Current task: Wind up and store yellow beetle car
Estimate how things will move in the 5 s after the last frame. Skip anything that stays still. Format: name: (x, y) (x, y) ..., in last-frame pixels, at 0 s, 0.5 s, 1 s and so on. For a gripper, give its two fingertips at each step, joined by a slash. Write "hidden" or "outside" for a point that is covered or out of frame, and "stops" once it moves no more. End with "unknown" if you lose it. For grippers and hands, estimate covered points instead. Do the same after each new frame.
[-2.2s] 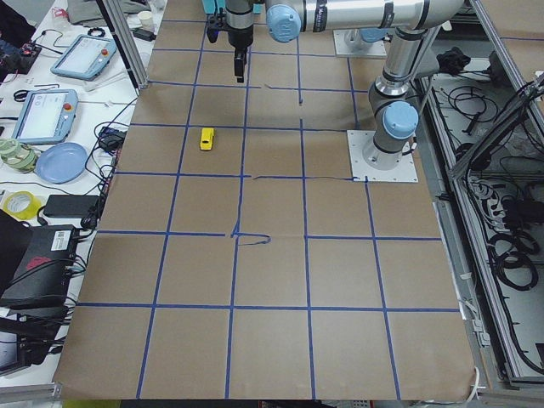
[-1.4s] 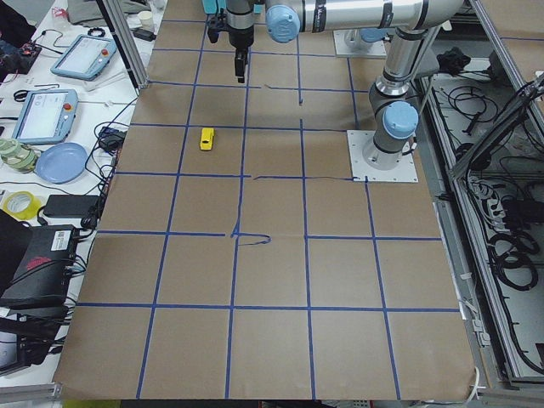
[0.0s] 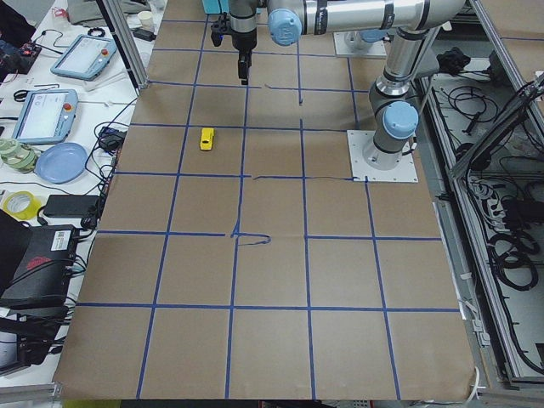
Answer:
robot's left gripper: (245, 85)/(248, 67) (246, 86)/(249, 68) (246, 86)/(249, 69) (247, 86)/(249, 69) (247, 86)/(249, 69) (246, 88)/(248, 70) (241, 92)/(237, 75) (233, 100)/(215, 87) (227, 114)/(204, 110) (219, 129)/(197, 127) (218, 138)/(197, 137)

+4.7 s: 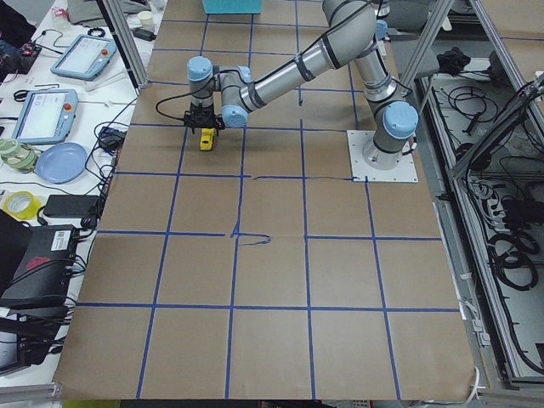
yellow beetle toy car: (207, 139) (207, 139) (206, 135) (206, 127) (206, 120) (209, 119) (210, 126) (208, 138) (205, 150) (206, 152) (207, 154)
robot's left gripper: (217, 135)/(196, 133) (219, 139)/(197, 139) (217, 139)/(199, 139) (210, 138)/(199, 138) (209, 121)/(198, 121) (216, 117)/(206, 117) (217, 123)/(207, 123) (214, 135)/(203, 135) (211, 151)/(201, 151) (210, 166)/(199, 165) (209, 176)/(193, 175)

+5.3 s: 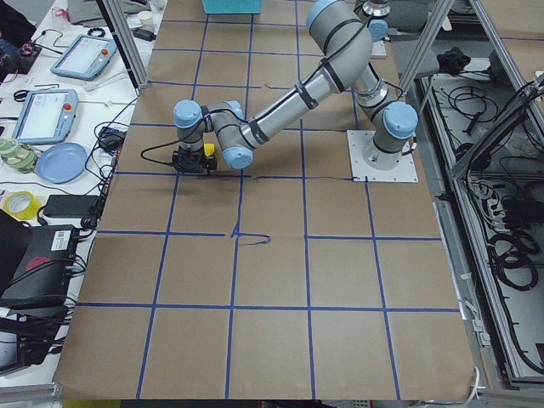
yellow beetle toy car: (208, 155) hidden hidden hidden (235, 24) (235, 24) (235, 24) hidden hidden hidden hidden
robot's left gripper: (208, 173)/(185, 171) (201, 158)/(180, 149) (204, 114)/(186, 99) (211, 82)/(199, 65) (217, 63)/(211, 48) (225, 62)/(222, 47) (230, 62)/(231, 46) (237, 66)/(240, 49) stops
robot's right gripper: outside outside outside outside outside outside outside/(223, 2) (240, 12)/(223, 15) (240, 16)/(225, 19) (241, 19)/(227, 22) (240, 21)/(230, 23)

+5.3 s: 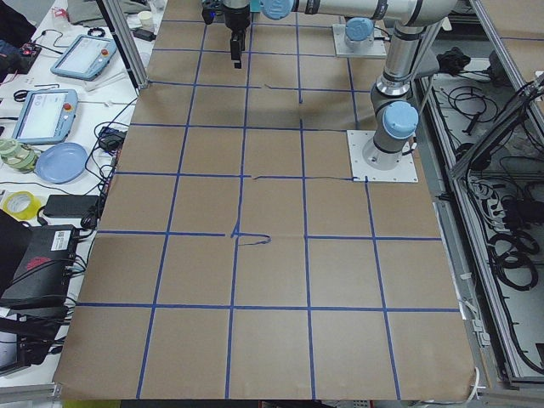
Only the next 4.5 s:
robot's right gripper: (238, 19)/(231, 21) (232, 5)/(224, 5) outside outside outside outside outside outside outside outside

